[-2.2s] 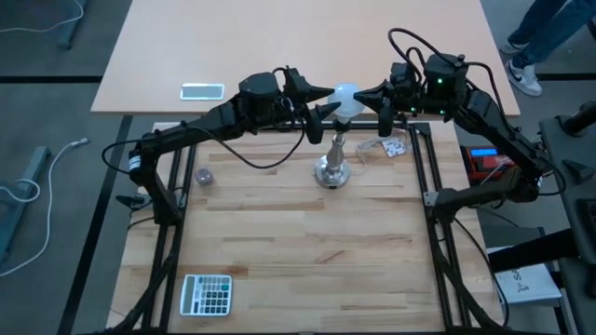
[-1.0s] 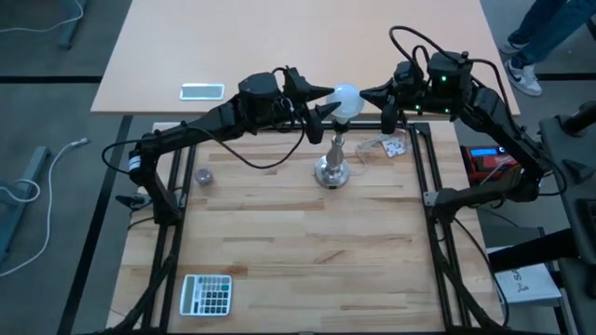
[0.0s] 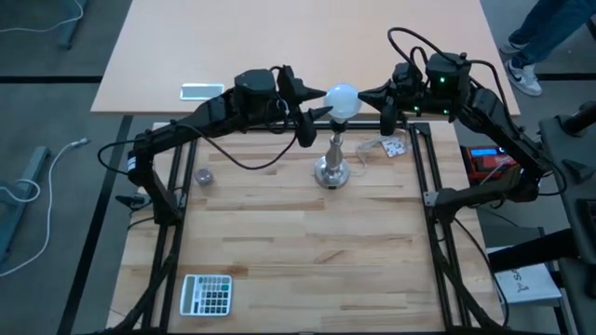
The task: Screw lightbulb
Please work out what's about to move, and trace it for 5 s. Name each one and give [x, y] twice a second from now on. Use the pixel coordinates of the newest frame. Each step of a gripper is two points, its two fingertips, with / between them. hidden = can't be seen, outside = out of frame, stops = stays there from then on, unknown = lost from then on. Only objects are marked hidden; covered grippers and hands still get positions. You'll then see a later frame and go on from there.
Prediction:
robot's right gripper: [359, 96]/[359, 96] [359, 96]/[359, 96] [359, 96]/[359, 96] [359, 98]/[359, 98] [361, 92]/[361, 92] [369, 92]/[369, 92] [367, 95]/[367, 95] [366, 97]/[366, 97] [368, 94]/[368, 94] [370, 92]/[370, 92] [366, 96]/[366, 96]

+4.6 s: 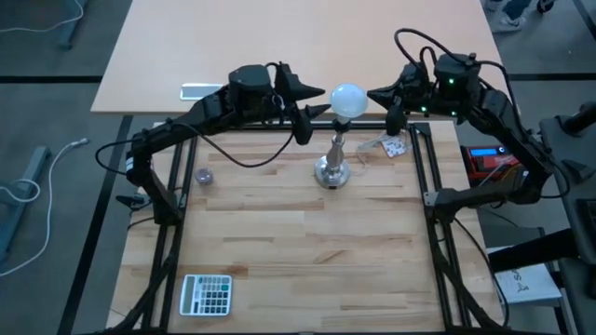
robot's left gripper: [324, 92]/[330, 104] [326, 91]/[332, 103] [323, 86]/[329, 97] [321, 86]/[327, 98] [322, 87]/[328, 99] [324, 88]/[331, 100] [324, 77]/[331, 87] [309, 57]/[319, 65] [309, 59]/[320, 66] [319, 75]/[328, 85] [326, 83]/[335, 94]
robot's right gripper: [369, 93]/[369, 93] [366, 98]/[366, 98] [363, 104]/[363, 104] [370, 93]/[370, 93] [361, 97]/[361, 97] [361, 99]/[361, 99] [366, 97]/[366, 97] [371, 91]/[371, 91] [374, 90]/[374, 90] [368, 92]/[368, 92] [365, 94]/[365, 94]

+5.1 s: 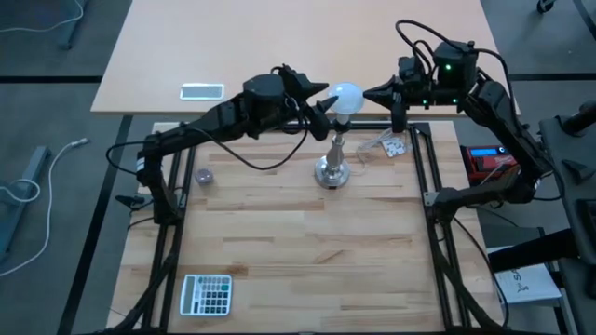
robot's left gripper: [328, 84]/[336, 95] [331, 88]/[339, 98] [326, 83]/[336, 93] [326, 82]/[335, 92] [328, 85]/[338, 95] [326, 92]/[336, 102] [325, 90]/[334, 100] [325, 94]/[334, 104] [321, 87]/[331, 96] [323, 87]/[333, 97] [326, 98]/[335, 108]

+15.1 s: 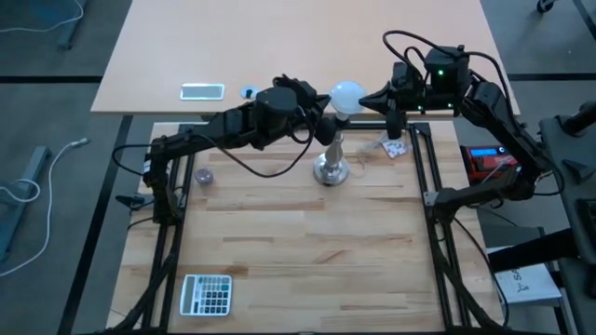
robot's left gripper: [328, 96]/[329, 97] [331, 94]/[332, 95] [329, 101]/[330, 103] [326, 97]/[327, 98] [324, 99]/[325, 100] [325, 109]/[326, 110] [328, 113]/[330, 115] [333, 113]/[335, 114] [333, 110]/[334, 111] [332, 108]/[333, 109] [328, 101]/[329, 102]
robot's right gripper: [360, 103]/[360, 103] [368, 91]/[368, 91] [364, 95]/[364, 95] [361, 99]/[361, 99] [363, 94]/[363, 94] [370, 90]/[370, 90] [365, 94]/[365, 94] [349, 106]/[349, 106] [347, 100]/[347, 100] [346, 106]/[346, 106] [345, 111]/[345, 111]

